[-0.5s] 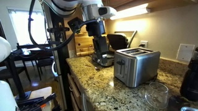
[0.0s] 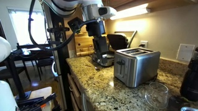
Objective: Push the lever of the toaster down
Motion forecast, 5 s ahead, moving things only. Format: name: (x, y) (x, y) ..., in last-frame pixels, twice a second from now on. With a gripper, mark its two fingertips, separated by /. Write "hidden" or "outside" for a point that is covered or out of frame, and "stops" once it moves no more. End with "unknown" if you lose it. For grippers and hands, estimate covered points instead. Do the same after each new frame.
black toaster lever: (120, 63) (120, 63) (120, 63) (120, 63) (120, 63) (120, 63) (120, 63) (120, 64) (120, 69) (120, 72) (120, 72)
gripper: (105, 63)/(100, 59) (105, 62)/(100, 58) (106, 53)/(100, 50) (112, 53)/(106, 51) (114, 56)/(113, 55) (116, 59)/(116, 58) (119, 60)/(118, 60) (119, 64)/(118, 64) (119, 69)/(118, 69) (119, 73)/(119, 73) (119, 72)/(119, 72)

